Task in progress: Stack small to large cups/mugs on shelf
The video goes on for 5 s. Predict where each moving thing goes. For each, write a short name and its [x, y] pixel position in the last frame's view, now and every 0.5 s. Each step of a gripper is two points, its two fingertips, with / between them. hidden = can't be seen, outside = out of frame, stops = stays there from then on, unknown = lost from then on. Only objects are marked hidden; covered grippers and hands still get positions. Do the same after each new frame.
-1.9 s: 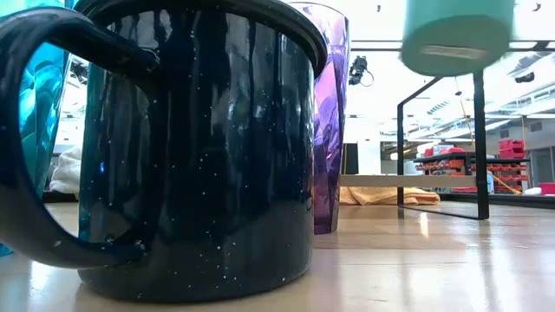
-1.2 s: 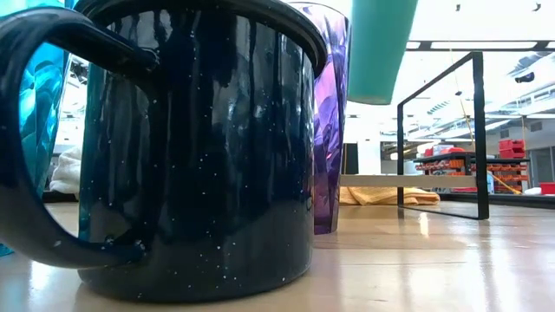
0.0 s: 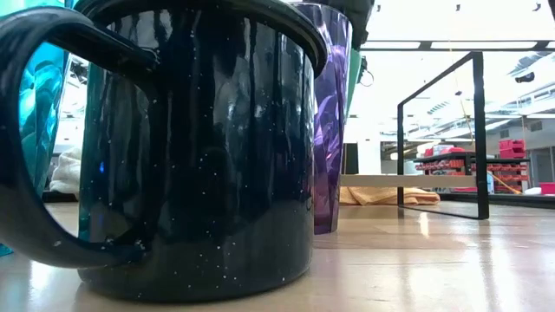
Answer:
robot's right gripper: [340, 80]/[340, 80] [324, 84]/[324, 84] [313, 92]/[313, 92] [309, 99]/[309, 99] [309, 104]/[309, 104] [309, 105]/[309, 105] [306, 108]/[306, 108] [306, 108]/[306, 108] [310, 115]/[310, 115] stops

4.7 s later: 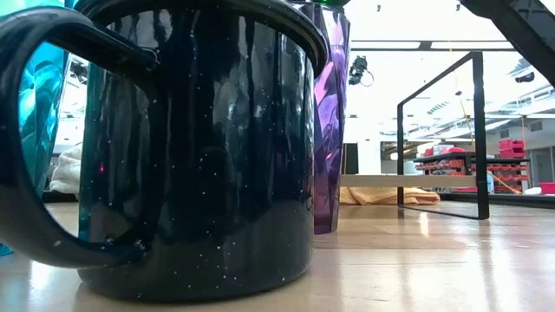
robot's right gripper: [306, 116]/[307, 117] [302, 109]/[303, 112] [300, 100]/[301, 103] [300, 99]/[302, 104] [298, 88]/[300, 93] [325, 27]/[324, 36] outside outside outside outside [329, 8]/[328, 31]

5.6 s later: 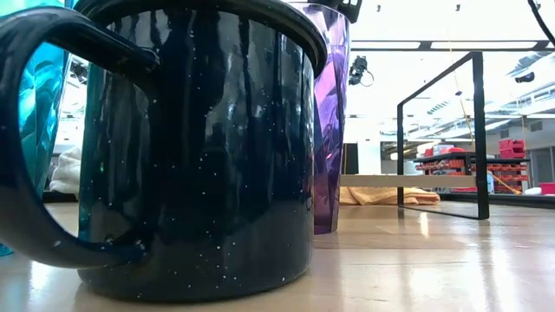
purple faceted tumbler: [304, 117] [316, 118] [331, 117] [354, 103] [375, 89] [383, 63] [347, 80] [345, 89] [344, 94] [351, 106] [360, 116]
wooden shelf with black metal frame: [297, 149] [297, 149] [297, 149] [295, 149] [286, 151] stops
robot's right gripper: [348, 6]/[343, 33] [374, 47]/[365, 72] [364, 58]/[363, 60] [396, 43]/[395, 43] [388, 43]/[388, 43] [399, 9]/[399, 10] [366, 46]/[366, 46] [361, 52]/[361, 52] [357, 56]/[357, 56] [362, 69]/[362, 69] [368, 79]/[368, 79]

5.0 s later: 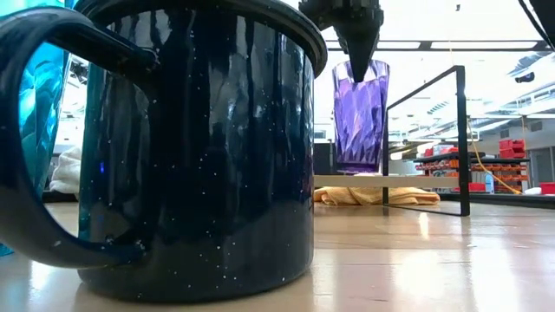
robot's right gripper: [368, 79]/[368, 79] [365, 85]/[365, 85] [372, 91]/[372, 91] [372, 90]/[372, 92] [360, 72]/[360, 76] [366, 48]/[367, 53] outside outside outside outside outside

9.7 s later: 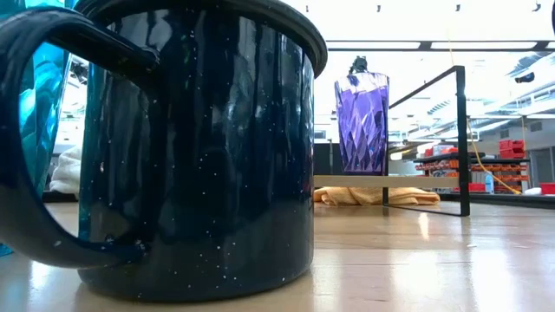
dark blue speckled mug: [177, 148] [177, 148] [177, 148] [180, 148] [189, 147] [240, 138] [297, 121] [309, 91] [340, 47] [344, 25] [315, 22]
robot's left gripper: outside [305, 14]/outside [316, 28]/outside [326, 70]/[298, 14] [353, 75]/[340, 21] [343, 114]/[335, 91] [349, 97]/[347, 91] [376, 12]/[375, 7] [341, 39]/[340, 37] [351, 11]/[351, 9] outside

